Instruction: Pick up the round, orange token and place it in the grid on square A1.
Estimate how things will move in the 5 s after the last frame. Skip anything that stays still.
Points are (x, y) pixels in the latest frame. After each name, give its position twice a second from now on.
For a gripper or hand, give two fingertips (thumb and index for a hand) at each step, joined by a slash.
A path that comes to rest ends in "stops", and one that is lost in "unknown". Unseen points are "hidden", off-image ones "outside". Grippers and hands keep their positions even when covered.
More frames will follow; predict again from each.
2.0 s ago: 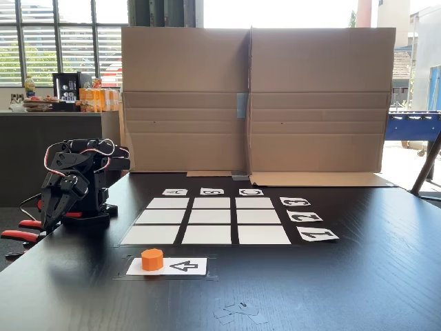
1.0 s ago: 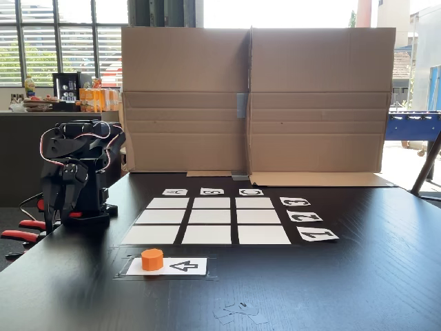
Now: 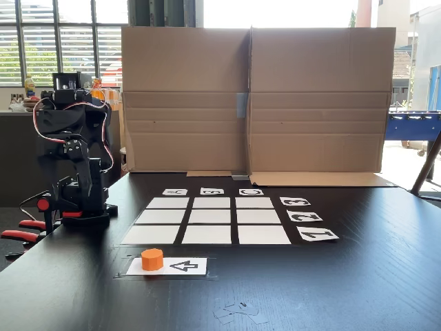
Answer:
black robot gripper: (55, 203)/(86, 201) (72, 206)/(105, 201) (99, 214)/(132, 209) (116, 229)/(151, 223) (124, 245)/(161, 237) (127, 254)/(165, 245) (129, 258)/(168, 248) (132, 261)/(170, 251) (133, 264)/(169, 255) (133, 265)/(164, 258) (133, 259)/(162, 253)
hand on the left: outside outside outside outside (2, 111)/(7, 121) (0, 82)/(15, 88) outside outside outside (79, 105)/(77, 116) (78, 99)/(81, 108)

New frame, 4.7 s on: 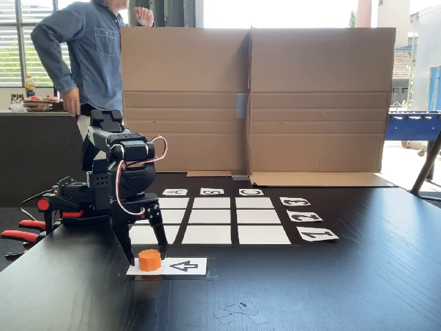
orange token: (150, 260) (148, 248) (147, 237) (138, 221) (125, 202) (127, 202) (133, 206) (139, 212) (144, 219) (147, 224) (148, 227)
black robot gripper: (133, 265)/(163, 260) (134, 254)/(161, 249) (134, 243)/(160, 238) (126, 227)/(151, 222) (113, 209)/(137, 204) (116, 208)/(138, 203) (122, 212)/(143, 206) (128, 217)/(148, 211) (134, 224)/(153, 218) (137, 229)/(157, 222) (138, 230)/(157, 223)
hand on the left: (79, 105)/(77, 116) (78, 95)/(84, 103) (78, 84)/(90, 91) (79, 81)/(94, 88) (82, 82)/(96, 90) (83, 82)/(98, 91) (85, 82)/(100, 91) (79, 82)/(94, 91) (61, 81)/(76, 91) (50, 80)/(66, 91) (51, 80)/(67, 91)

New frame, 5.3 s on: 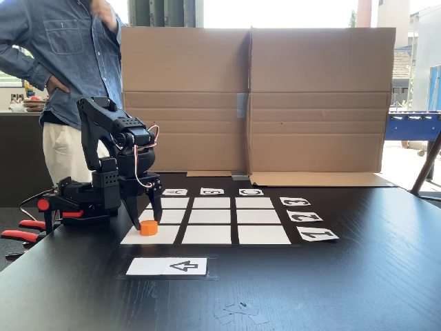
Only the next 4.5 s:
black robot gripper: (138, 230)/(158, 223) (139, 224)/(164, 215) (140, 218)/(171, 207) (116, 189)/(152, 178) (69, 151)/(109, 141) (36, 149)/(63, 149) (34, 174)/(52, 177) (39, 200)/(52, 201) (40, 216)/(48, 217) (39, 223)/(43, 224)

